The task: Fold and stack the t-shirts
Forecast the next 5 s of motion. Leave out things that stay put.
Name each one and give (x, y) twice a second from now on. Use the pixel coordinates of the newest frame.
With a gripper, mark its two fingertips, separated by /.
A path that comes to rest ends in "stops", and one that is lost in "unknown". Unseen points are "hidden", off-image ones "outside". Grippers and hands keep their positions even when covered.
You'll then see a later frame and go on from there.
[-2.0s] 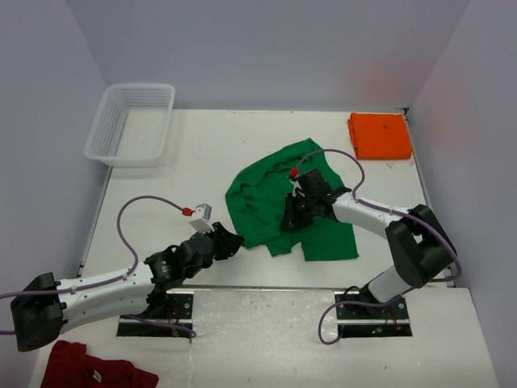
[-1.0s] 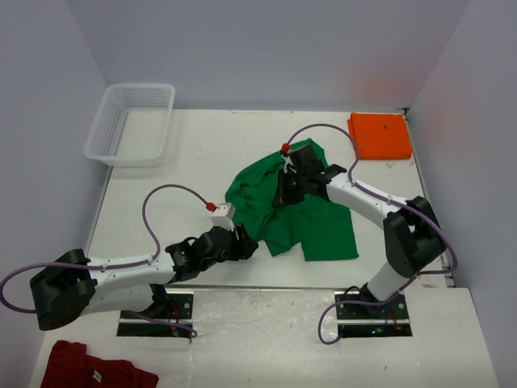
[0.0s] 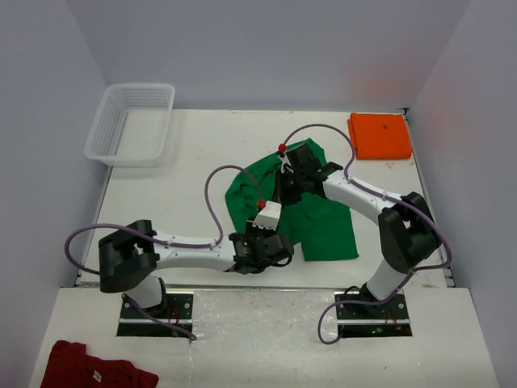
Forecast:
green t-shirt: (291, 203) (291, 203) (291, 203) (291, 203) (291, 203) (291, 203) (289, 202) (288, 201) (274, 202) stops
robot's left gripper: (255, 231)/(265, 234) (247, 234)/(256, 236) (252, 233)/(259, 235) (253, 230)/(260, 232) (251, 230)/(254, 231) (246, 230)/(246, 230) (220, 225)/(220, 225) (189, 211)/(189, 211) (162, 204)/(162, 204) stops
robot's right gripper: (271, 205)/(271, 205) (270, 206)/(270, 206) (270, 206)/(270, 206) (270, 206)/(270, 206) (270, 206)/(270, 206) (272, 205)/(272, 205) (266, 189)/(277, 188) (310, 213)/(322, 215) (318, 230)/(329, 232) (316, 260)/(325, 263) (306, 269)/(315, 271)

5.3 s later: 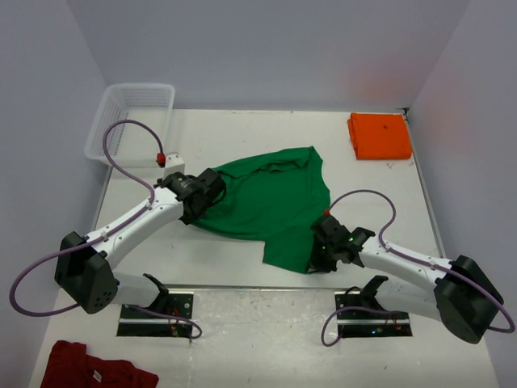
green t-shirt: (271, 203) (261, 188) (252, 172) (255, 167) (297, 176) (296, 183) (293, 213) (279, 241) (270, 230) (273, 203) (270, 192)
robot's left gripper: (159, 204)/(159, 204) (171, 202)/(171, 202) (167, 158)/(167, 158) (137, 137)/(137, 137) (139, 131)/(139, 131) (133, 139)/(133, 139) (95, 148)/(95, 148) (187, 144)/(187, 144) (191, 171)/(191, 171) (179, 162)/(179, 162) (164, 149)/(164, 149)
robot's right gripper: (307, 270)/(308, 270) (304, 237)/(304, 237) (328, 133)/(328, 133) (376, 85)/(376, 85) (435, 85)/(435, 85) (441, 103)/(441, 103) (467, 163)/(467, 163) (347, 107)/(347, 107) (322, 129)/(322, 129) (330, 111)/(330, 111) (334, 97)/(334, 97)

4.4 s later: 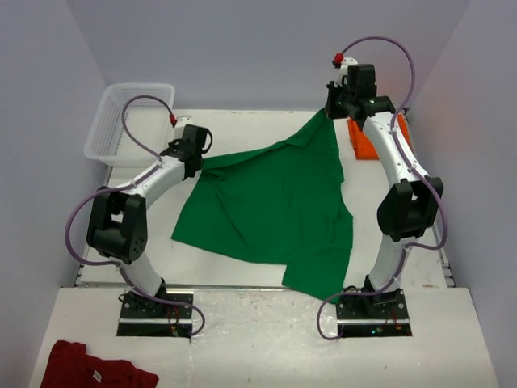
green t-shirt: (273, 204) (270, 193) (266, 178) (268, 171) (277, 198) (265, 163) (254, 127) (280, 176) (270, 200) (265, 193) (268, 173)
robot's left gripper: (183, 163)/(183, 163) (164, 151)/(164, 151) (170, 140)/(170, 140) (128, 108)/(128, 108) (119, 112)/(119, 112) (180, 147)/(180, 147) (169, 114)/(169, 114) (102, 119)/(102, 119) (166, 122)/(166, 122) (193, 163)/(193, 163) (194, 149)/(194, 149)
robot's right gripper: (326, 111)/(326, 111) (334, 95)/(334, 95) (338, 104)/(338, 104) (406, 97)/(406, 97) (396, 123)/(396, 123) (331, 97)/(331, 97) (337, 76)/(337, 76) (430, 136)/(430, 136) (339, 92)/(339, 92) (320, 124)/(320, 124) (324, 119)/(324, 119)

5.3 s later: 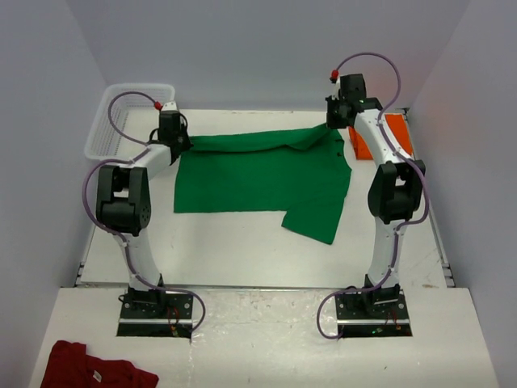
green t-shirt: (268, 176) (267, 179) (267, 179) (267, 179) (267, 179) (266, 179) (265, 185) (266, 202) (265, 213) stops
robot's left gripper: (186, 143)/(186, 143) (180, 147)/(180, 147) (178, 152)/(187, 149) (190, 129)/(202, 127) (218, 146)/(218, 146) (218, 170)/(218, 170) (214, 179)/(214, 179) (213, 200)/(213, 200) (209, 220)/(209, 220) (237, 183)/(237, 183) (276, 170)/(276, 170)
robot's right gripper: (328, 127)/(328, 127) (329, 135)/(329, 135) (324, 148)/(330, 148) (325, 135)/(334, 135) (314, 156)/(314, 156) (296, 177)/(296, 177) (301, 192)/(301, 192) (307, 215)/(307, 215) (316, 220)/(316, 220) (317, 171)/(329, 176) (318, 182)/(329, 187)

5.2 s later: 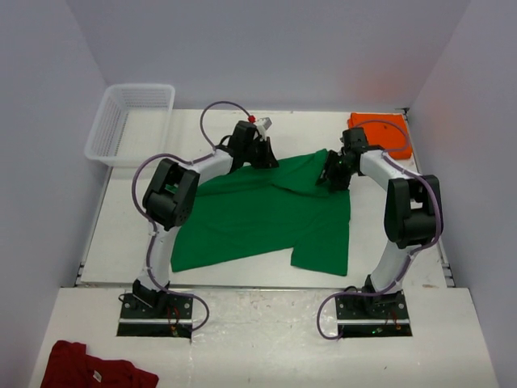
robot's left gripper: (279, 166)/(279, 166) (278, 172)/(278, 172) (278, 173)/(278, 173) (278, 173)/(278, 173) (291, 182)/(291, 182) (289, 183)/(291, 184) (280, 175)/(286, 179) (283, 174)/(286, 176) (285, 176)/(286, 176) (285, 176)/(285, 176) (286, 169)/(286, 169)
robot's right gripper: (318, 184)/(328, 189) (318, 185)/(329, 190) (319, 179)/(319, 179) (310, 156)/(310, 156) (304, 148)/(304, 148) (302, 148)/(302, 148) (301, 147)/(301, 147) (301, 148)/(301, 148) (302, 149)/(302, 149) (302, 150)/(302, 150) (302, 156)/(302, 156)

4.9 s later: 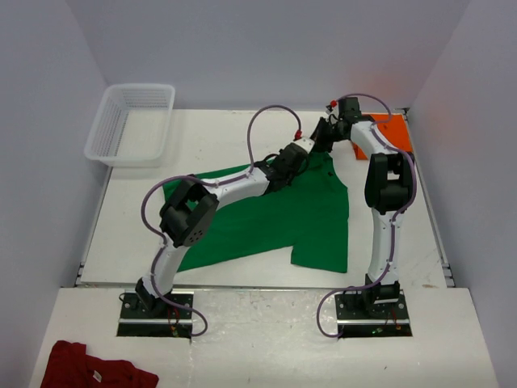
green t-shirt: (263, 213) (263, 213) (263, 213) (263, 213) (263, 215) (263, 215) (263, 216) (263, 216) (264, 216) (266, 217) (275, 222)
robot's left gripper: (284, 172)/(284, 172) (285, 178)/(285, 178) (281, 193)/(281, 193) (283, 191)/(283, 191) (283, 193)/(283, 194) (272, 193)/(276, 195) (222, 169)/(226, 170) (211, 172)/(211, 172) (218, 184)/(218, 184) (227, 182)/(227, 182) (247, 185)/(247, 185)
robot's right gripper: (302, 150)/(302, 150) (307, 169)/(307, 169) (314, 172)/(314, 172) (319, 185)/(319, 185) (321, 198)/(321, 198) (326, 174)/(336, 178) (295, 175)/(295, 175) (293, 183)/(293, 183) (299, 191)/(299, 191) (303, 196)/(303, 196) (314, 206)/(314, 206)

